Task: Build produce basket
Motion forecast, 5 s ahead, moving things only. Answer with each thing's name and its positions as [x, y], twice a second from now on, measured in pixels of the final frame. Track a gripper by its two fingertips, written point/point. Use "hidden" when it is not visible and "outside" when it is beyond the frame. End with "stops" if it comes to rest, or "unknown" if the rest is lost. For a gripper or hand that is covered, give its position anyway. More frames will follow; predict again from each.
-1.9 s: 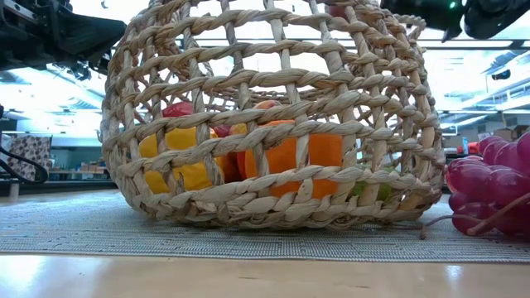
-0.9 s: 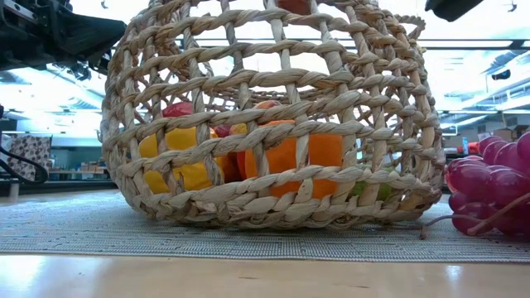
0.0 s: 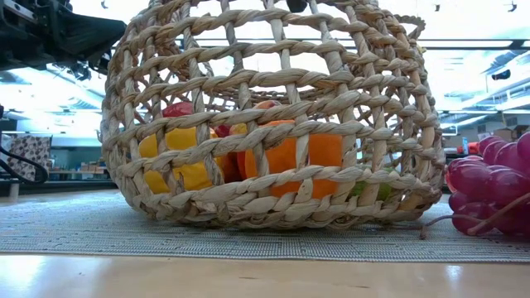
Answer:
dark red round fruit: hidden hidden [249, 51] [233, 83] [201, 100] [166, 119] stops
yellow bell pepper: [182, 161] [182, 161] [182, 161] [182, 161] [189, 158] [210, 152] stops
orange bell pepper: [294, 161] [294, 161] [294, 161] [294, 161] [301, 161] [319, 161] stops
glossy red apple: [189, 132] [189, 132] [189, 132] [188, 133] [182, 140] [168, 156] stops
robot's right gripper: outside outside [227, 52]/[227, 30] [227, 60]/[231, 54] [230, 13]/[251, 7] outside outside [500, 9]/[462, 55] outside outside outside

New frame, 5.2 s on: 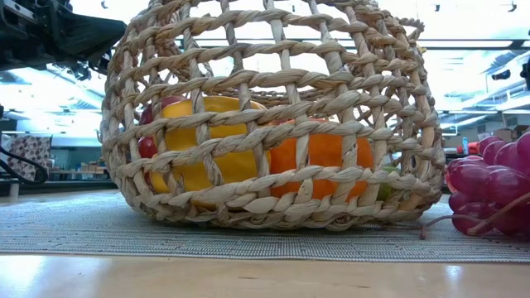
robot's right gripper: outside outside outside outside outside outside outside outside outside outside [491, 128]/[470, 125]

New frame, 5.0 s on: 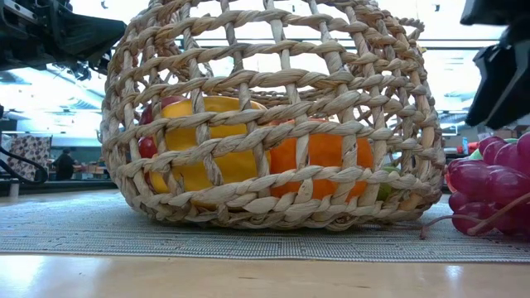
robot's right gripper: [491, 128]/[470, 125] [493, 177]/[470, 159] [504, 205]/[488, 185] [526, 186]/[502, 175] outside/[496, 2] outside outside outside outside outside outside

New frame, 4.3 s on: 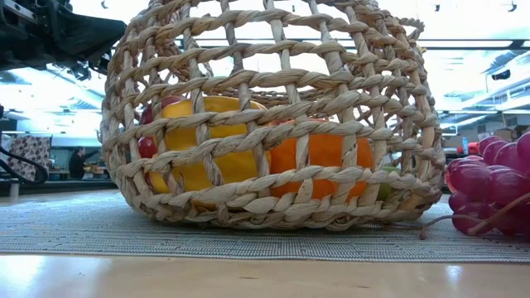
bright green fruit: hidden hidden hidden hidden hidden hidden hidden hidden [273, 51] [265, 100] [263, 109]
robot's right gripper: outside outside outside/[276, 3] outside outside outside outside outside [231, 37]/[239, 60] [234, 79]/[240, 101] [231, 61]/[233, 80]

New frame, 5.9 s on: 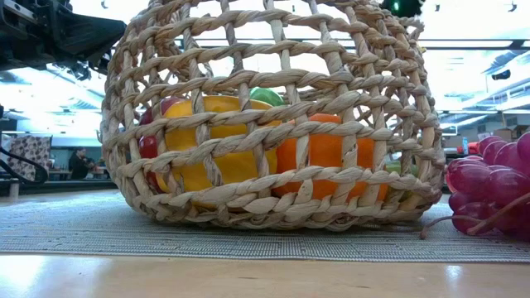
bright red fruit: [465, 175] [465, 175] [465, 175] [465, 175] [445, 177] [425, 178] [416, 179] [416, 179] [416, 179] [416, 179] [378, 124]
robot's right gripper: [348, 66]/[367, 68] [382, 124]/[404, 118] [403, 150]/[428, 137] [457, 169]/[481, 150] [439, 175]/[466, 162] [389, 160]/[414, 153] [386, 156]/[414, 151] [391, 168]/[421, 172] [386, 169]/[415, 174] [386, 169]/[411, 172] [346, 127]/[362, 142]

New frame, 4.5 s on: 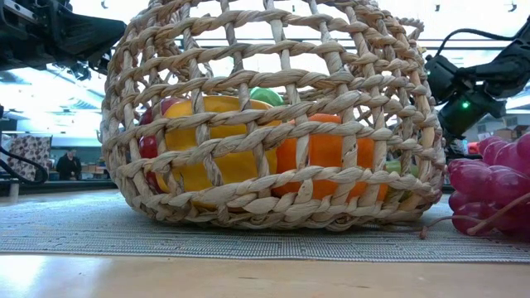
bright red fruit: [416, 179] [375, 120] [354, 50] [344, 12] hidden [278, 6] [261, 12] [257, 13] [250, 43] [240, 69] [235, 79]
robot's right gripper: [384, 168]/[409, 172] [343, 121]/[358, 138] [349, 24]/[343, 54] outside/[344, 3] outside outside [265, 13]/outside [264, 12]/outside [258, 34]/[256, 20] [241, 60]/[246, 58] [245, 25]/[254, 33]

